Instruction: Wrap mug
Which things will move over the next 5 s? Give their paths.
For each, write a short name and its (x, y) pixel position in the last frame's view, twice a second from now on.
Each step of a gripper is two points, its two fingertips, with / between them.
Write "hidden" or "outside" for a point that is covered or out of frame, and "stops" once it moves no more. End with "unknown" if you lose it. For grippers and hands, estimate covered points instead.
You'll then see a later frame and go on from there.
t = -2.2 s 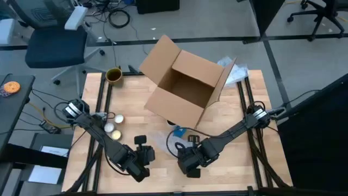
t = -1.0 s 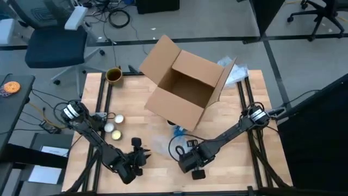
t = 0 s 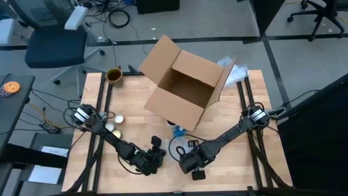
bubble-wrapped blue mug: (178, 148) (183, 151) (190, 156) (198, 161) (201, 163) stops
left gripper: (165, 151)/(166, 153) (173, 152)/(173, 154) (181, 158)/(181, 160) (193, 165)/(193, 167) (200, 167)/(200, 169) (195, 169)/(195, 173) (189, 169)/(188, 176) (190, 164)/(189, 171) stops
right gripper: (184, 155)/(183, 150) (187, 157)/(186, 152) (191, 161)/(190, 156) (201, 160)/(201, 153) (199, 162)/(200, 153) (192, 164)/(192, 155) stops

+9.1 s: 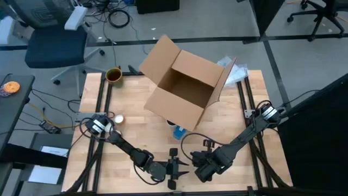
bubble-wrapped blue mug: (207, 163) (207, 163) (207, 163) (207, 164) (208, 165) (208, 166) (206, 166) (206, 166) (203, 166) (186, 148) (174, 100)
left gripper: (189, 165)/(189, 172) (189, 165)/(188, 172) (188, 165)/(188, 171) (187, 163)/(187, 170) (184, 156)/(184, 163) (183, 151)/(183, 157) (183, 149)/(183, 156) (183, 149)/(183, 156) (176, 152)/(176, 160) (169, 155)/(169, 163) (166, 156)/(166, 164)
right gripper: (191, 161)/(190, 153) (191, 162)/(191, 154) (192, 162)/(191, 154) (193, 164)/(192, 156) (196, 170)/(195, 163) (197, 174)/(196, 167) (195, 173)/(193, 165) (195, 171)/(191, 164) (195, 173)/(193, 166) (186, 162)/(188, 148) (176, 117)/(182, 99)

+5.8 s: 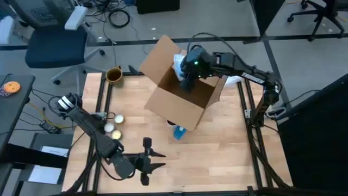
bubble-wrapped blue mug: (185, 67) (201, 86) (198, 97) (193, 99) (190, 100) (186, 100) (185, 100) (185, 100) (185, 100) (183, 100) (180, 100)
open cardboard box: (185, 85) (186, 83) (189, 83) (185, 83) (185, 83) (184, 83) (184, 83) (184, 83) (184, 82) (182, 82) (177, 82)
right gripper: (181, 76)/(184, 64) (195, 90)/(199, 82) (196, 100)/(202, 92) (189, 94)/(197, 85) (185, 103)/(189, 90) (181, 112)/(181, 95) (189, 123)/(190, 108) (201, 134)/(205, 123) (209, 122)/(216, 117) (213, 103)/(221, 101) (215, 91)/(223, 90)

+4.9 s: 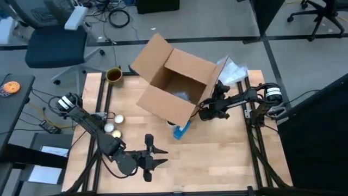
bubble-wrapped blue mug: (181, 100) (177, 100) (173, 100) stops
open cardboard box: (178, 82) (173, 82) (169, 83) (165, 83) stops
clear bubble wrap sheet: (231, 72) (230, 72) (230, 72) (229, 72) (223, 76) (223, 92) (219, 104) (214, 115) (209, 122) (204, 115) (205, 127)
left gripper: (169, 152)/(168, 160) (168, 151)/(168, 158) (168, 149)/(168, 157) (169, 148)/(169, 155) (170, 148)/(170, 155) (169, 149)/(169, 157) (170, 148)/(170, 156) (171, 148)/(171, 155) (172, 146)/(172, 154) stops
right gripper: (215, 91)/(223, 91) (216, 88)/(222, 85) (216, 85)/(222, 79) (213, 79)/(216, 72) (214, 81)/(216, 78) (212, 103)/(212, 101) (210, 111)/(210, 109) (208, 119)/(208, 116) (204, 123)/(204, 121) (202, 119)/(202, 117) (214, 129)/(214, 128)

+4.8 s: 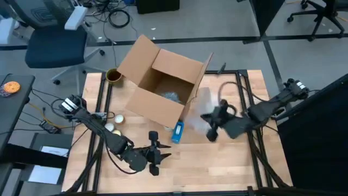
clear bubble wrap sheet: (201, 111) (210, 151) (212, 157) (208, 151) (202, 144) (195, 146) (197, 150) (197, 155) (197, 156) (195, 156) (194, 157)
left gripper: (172, 146)/(172, 154) (177, 150)/(177, 157) (193, 160)/(193, 167) (198, 161)/(197, 167) (189, 158)/(189, 164) (177, 159)/(176, 161) (169, 161)/(168, 164) (167, 164)/(167, 166) (170, 166)/(169, 169) (169, 166)/(168, 168) (166, 165)/(165, 167)
right gripper: (201, 117)/(201, 115) (234, 148)/(234, 146) (223, 142)/(223, 140) (223, 128)/(223, 127) (224, 121)/(225, 119) (219, 130)/(220, 128) (227, 142)/(228, 139) (225, 151)/(226, 147) (210, 164)/(209, 158) (195, 175)/(194, 168) (190, 175)/(189, 168)

